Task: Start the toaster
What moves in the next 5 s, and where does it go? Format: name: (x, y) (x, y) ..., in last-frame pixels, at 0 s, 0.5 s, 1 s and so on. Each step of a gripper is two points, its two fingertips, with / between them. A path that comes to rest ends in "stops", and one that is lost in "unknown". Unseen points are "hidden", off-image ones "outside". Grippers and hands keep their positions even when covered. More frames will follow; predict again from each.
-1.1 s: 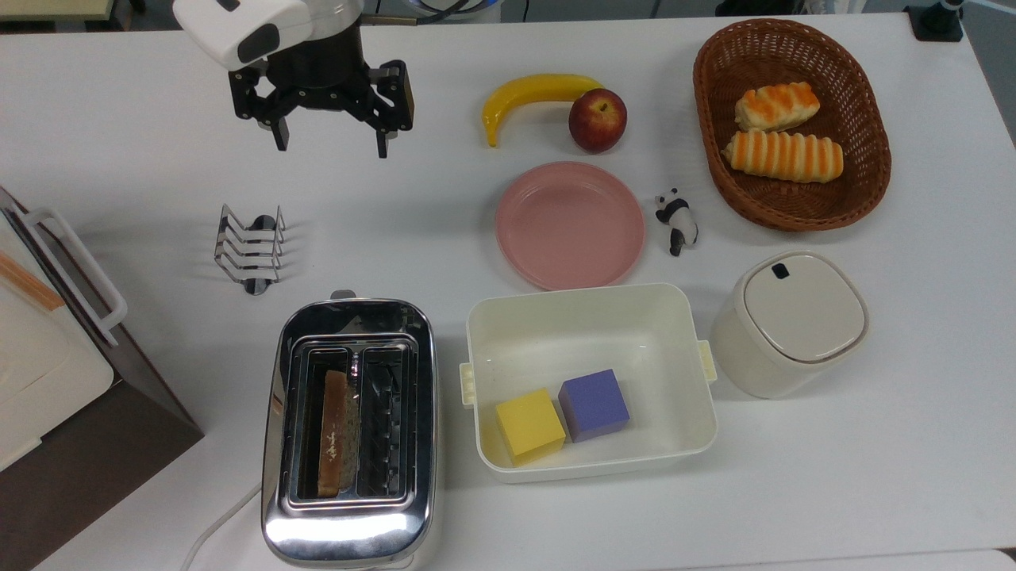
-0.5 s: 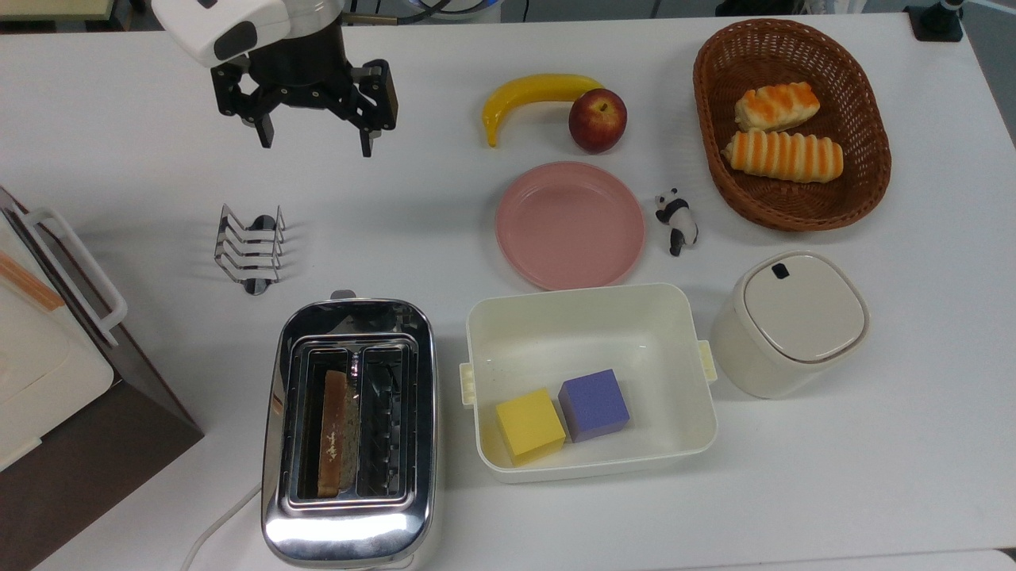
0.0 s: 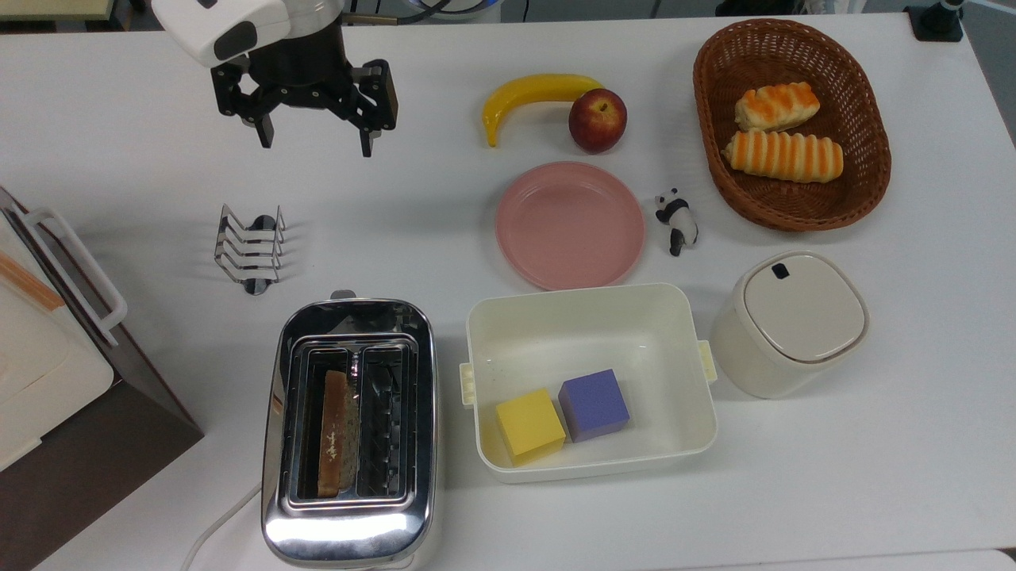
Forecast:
gripper: (273, 144)/(364, 151) (275, 145)/(363, 152) (311, 157)/(334, 159) (327, 164)/(328, 164) (326, 204)/(327, 204) (330, 247)/(331, 247) (334, 277)/(335, 277) (342, 299)/(342, 299) (349, 303)/(350, 303) (351, 322)/(352, 322) (356, 331)/(356, 331)

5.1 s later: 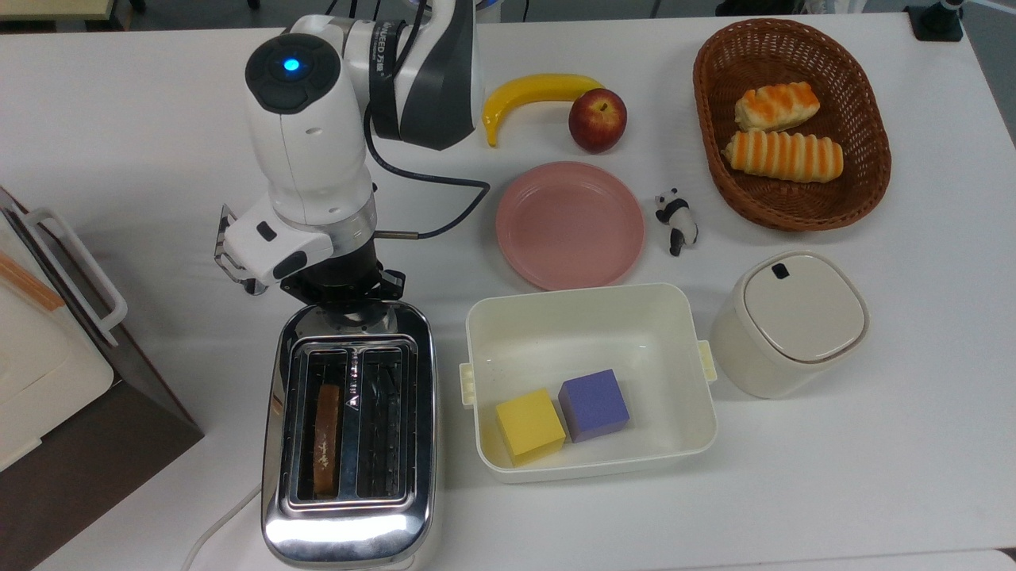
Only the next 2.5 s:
gripper: (356, 331)/(356, 331) (356, 332)/(357, 332) (350, 331)/(353, 331) (332, 290)/(336, 290) (319, 239)/(345, 240) (277, 174)/(365, 179)

